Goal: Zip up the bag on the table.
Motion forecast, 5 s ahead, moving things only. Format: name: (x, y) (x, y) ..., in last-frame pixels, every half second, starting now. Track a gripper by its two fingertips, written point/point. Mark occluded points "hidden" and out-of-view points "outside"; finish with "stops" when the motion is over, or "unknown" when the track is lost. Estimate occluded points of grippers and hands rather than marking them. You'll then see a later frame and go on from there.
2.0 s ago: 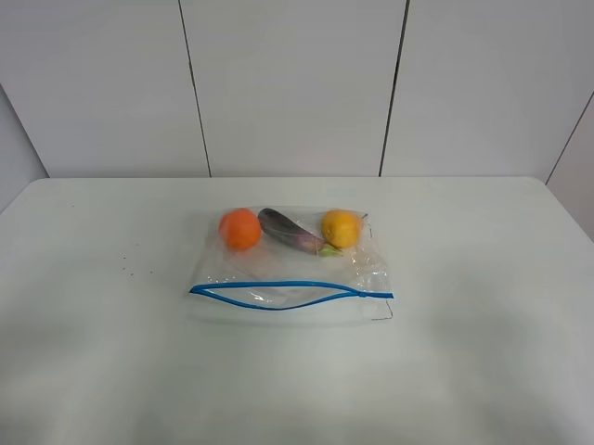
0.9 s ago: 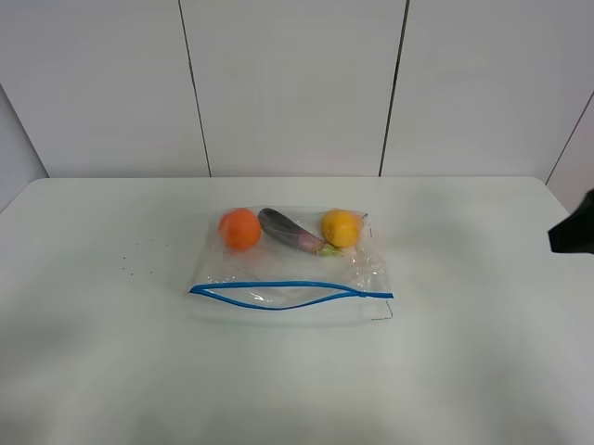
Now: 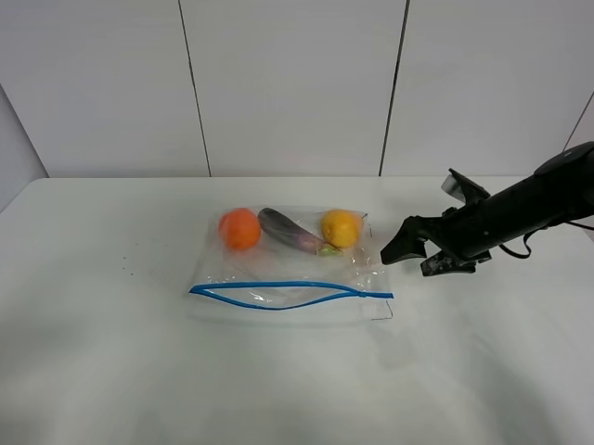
clear zip bag with blue zipper and toy produce: (291, 258) (291, 258) (291, 258) (290, 257) (288, 255) (284, 245) (280, 236) (277, 231) (274, 226) stops
right gripper: (382, 259)/(422, 271) (372, 263)/(398, 281) (360, 263)/(380, 284) (351, 270)/(366, 285) (355, 275)/(362, 285) (353, 264)/(355, 271) (348, 249)/(350, 256) (344, 244)/(345, 250) (339, 238)/(340, 244) stops

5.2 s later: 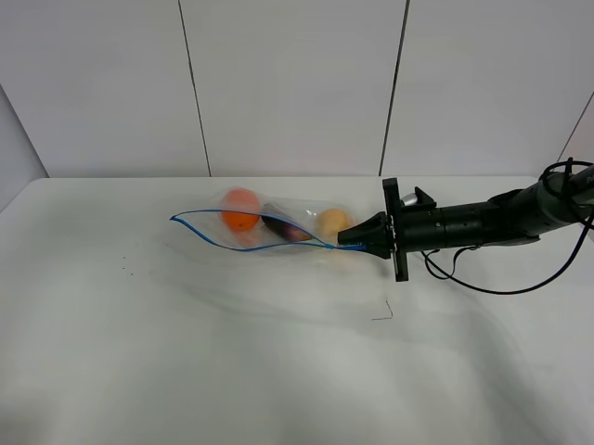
left gripper: outside outside outside outside (335, 220)/(333, 278) (328, 217)/(330, 272) (329, 225)/(330, 264) (332, 232)/(333, 261) (334, 230)/(335, 256) (333, 231)/(333, 254) (332, 235)/(331, 254)

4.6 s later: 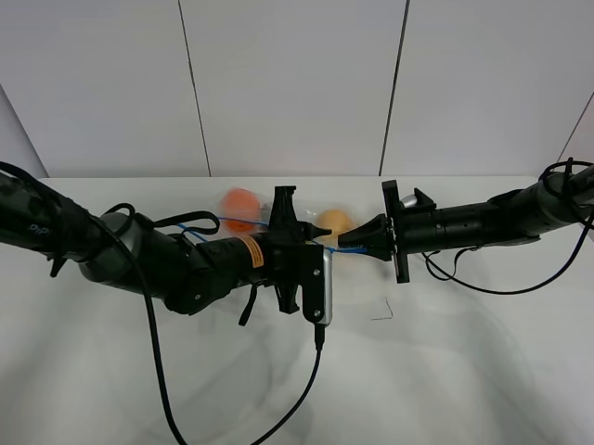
left gripper: (332, 232)/(331, 253) (331, 237)/(331, 255) (333, 253)/(332, 258) (335, 251)/(334, 257) (337, 248)/(337, 257) (323, 246)/(323, 254) (277, 230)/(278, 236) (220, 227)/(221, 232) (182, 224)/(183, 229) (165, 226)/(167, 231) (156, 231)/(155, 237)

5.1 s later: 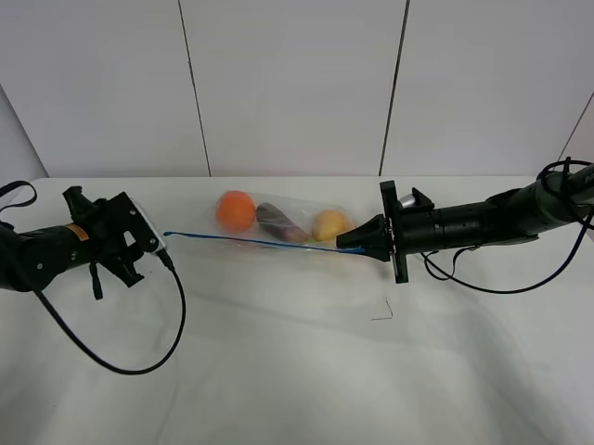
clear zip bag with blue zipper and toy produce: (268, 224) (268, 224) (268, 224) (268, 224) (268, 224) (268, 224) (268, 224) (268, 224) (269, 229) (271, 244) (273, 254)
left gripper: (154, 232)/(152, 238) (141, 241)/(144, 259) (118, 256)/(126, 268) (59, 260)/(109, 258) (17, 302)/(71, 305) (0, 358)/(32, 360) outside outside outside outside outside
right gripper: (336, 239)/(337, 246) (336, 239)/(337, 246) (336, 239)/(337, 246) (336, 239)/(337, 246) (336, 239)/(337, 246) (336, 239)/(337, 246) (336, 239)/(337, 246) (336, 239)/(337, 246) (338, 238)/(342, 251) (344, 234)/(359, 266) (364, 230)/(392, 268)

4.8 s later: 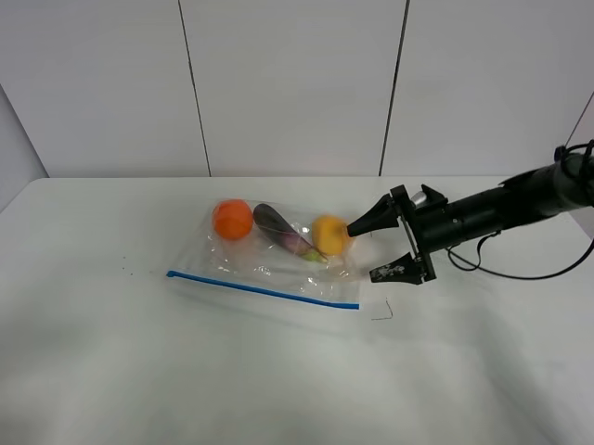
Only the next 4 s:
right gripper: (348, 231)/(370, 276) (397, 227)/(439, 249) (445, 223)/(508, 222) (512, 319)/(570, 316) outside outside outside outside outside

